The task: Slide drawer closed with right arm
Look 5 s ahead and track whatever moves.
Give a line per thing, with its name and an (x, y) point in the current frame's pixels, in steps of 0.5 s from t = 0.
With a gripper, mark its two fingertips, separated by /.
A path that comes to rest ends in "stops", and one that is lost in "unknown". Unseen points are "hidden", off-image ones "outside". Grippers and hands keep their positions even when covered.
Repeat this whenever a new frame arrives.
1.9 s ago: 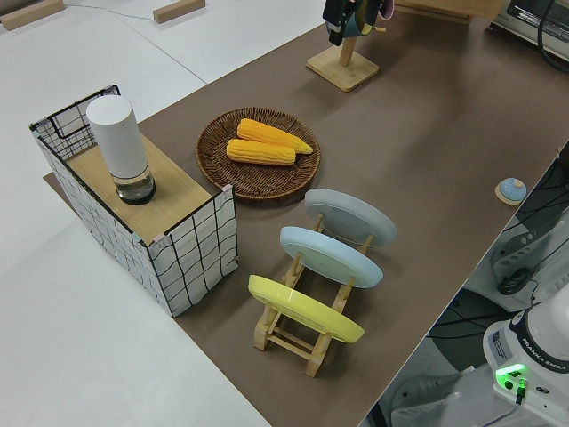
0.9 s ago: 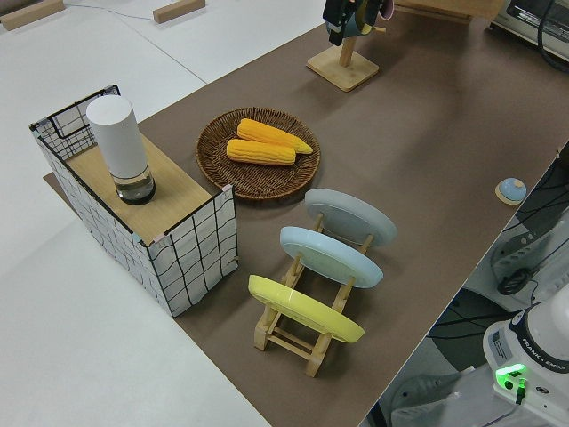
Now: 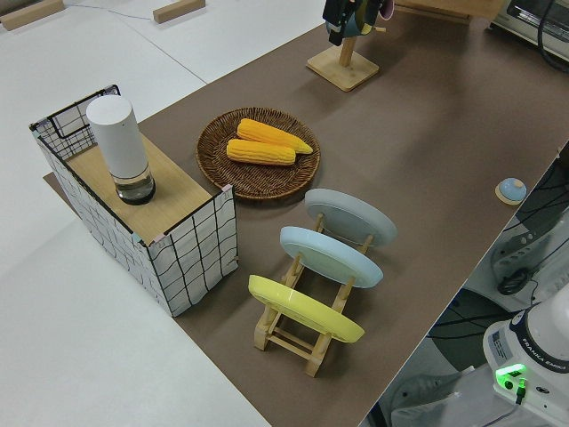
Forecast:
robot gripper: outside outside outside outside outside (451, 9)/(454, 9) (445, 8)/(449, 8) (439, 7)/(443, 7) outside outside outside

